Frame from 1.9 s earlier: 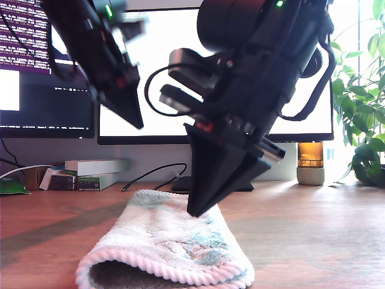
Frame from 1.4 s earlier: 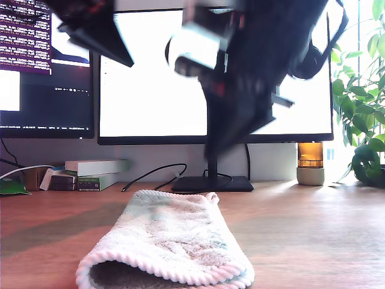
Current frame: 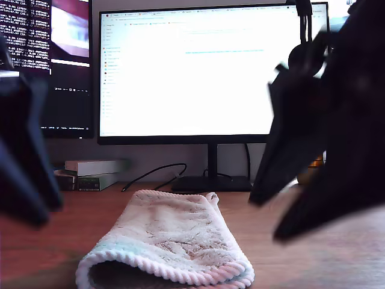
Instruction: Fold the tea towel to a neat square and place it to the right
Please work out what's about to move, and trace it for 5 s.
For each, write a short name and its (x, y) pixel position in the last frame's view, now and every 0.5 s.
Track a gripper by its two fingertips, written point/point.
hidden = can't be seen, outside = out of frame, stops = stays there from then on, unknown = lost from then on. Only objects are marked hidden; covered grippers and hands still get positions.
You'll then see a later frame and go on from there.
pink tea towel: (168, 242) (168, 242) (168, 242) (168, 242) (170, 242) (174, 237) (179, 230) (179, 228) (179, 218) (179, 212) (181, 220)
left gripper: (42, 225)/(59, 208) (52, 256)/(84, 229) (62, 286)/(109, 249) (80, 288)/(99, 270) (93, 281)/(99, 266) (111, 243)/(116, 227) (131, 194)/(138, 178) (134, 189)/(140, 172) (145, 167)/(150, 151) (138, 155)/(145, 137) (102, 170)/(115, 148)
right gripper: (279, 239)/(254, 204) (263, 243)/(243, 207) (248, 246)/(232, 210) (246, 246)/(231, 210) (237, 254)/(222, 215) (222, 262)/(211, 220) (206, 267)/(202, 226) (208, 275)/(212, 233) (210, 278)/(219, 242) (227, 278)/(236, 250) (257, 283)/(258, 253)

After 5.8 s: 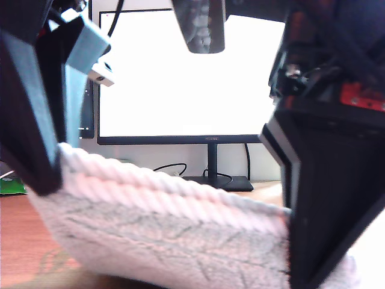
pink tea towel: (183, 232) (183, 223) (180, 222) (175, 225) (173, 228) (173, 231) (173, 233) stops
left gripper: (49, 194)/(71, 164) (88, 172)/(97, 153) (106, 171)/(110, 159) (111, 183)/(116, 176) (114, 188)/(119, 183) (116, 188)/(120, 183) (118, 187)/(121, 184) (113, 175)/(116, 172) (106, 161)/(110, 157) (105, 162)/(109, 158) (112, 187)/(116, 182)
right gripper: (302, 288)/(291, 256) (257, 215)/(255, 194) (229, 190)/(229, 177) (211, 200)/(211, 191) (207, 204)/(206, 198) (212, 205)/(210, 199) (217, 205)/(215, 201) (212, 184)/(209, 180) (204, 158)/(201, 154) (202, 150)/(199, 146) (209, 169)/(205, 165)

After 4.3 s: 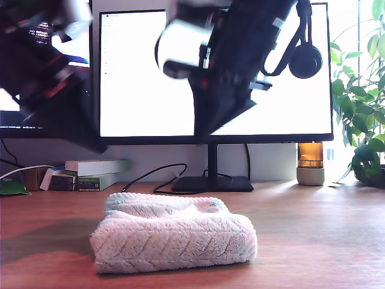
pink tea towel: (173, 234) (173, 234) (173, 235) (173, 236) (173, 236) (173, 236) (173, 236) (179, 231) (187, 224) (194, 217) (256, 214)
left gripper: (102, 152)/(106, 148) (109, 177)/(113, 172) (120, 204)/(124, 199) (130, 214)/(134, 209) (128, 183)/(132, 177) (122, 146)/(125, 140) (113, 117)/(117, 111) (110, 116)/(114, 110) (107, 121)/(112, 115) (105, 126)/(109, 120) (101, 129)/(105, 123)
right gripper: (200, 142)/(196, 138) (206, 162)/(202, 157) (196, 163)/(192, 158) (181, 198)/(177, 194) (179, 227)/(175, 223) (173, 205)/(169, 201) (167, 169)/(163, 165) (171, 178)/(167, 173) (177, 197)/(174, 193) (183, 217)/(182, 212) (241, 211)/(237, 206)

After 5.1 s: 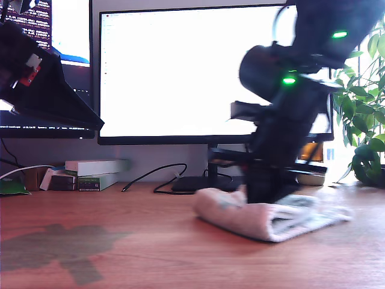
pink tea towel: (269, 214) (335, 222) (366, 228) (384, 232) (384, 233) stops
left gripper: (100, 129)/(104, 123) (100, 129)/(104, 123) (100, 129)/(105, 123) (103, 126)/(107, 120) (108, 116)/(112, 111) (113, 107)/(117, 102) outside outside outside outside outside
right gripper: (252, 210)/(248, 205) (322, 218)/(317, 213) (361, 222)/(360, 216) (384, 224)/(384, 219) outside outside outside outside outside outside outside

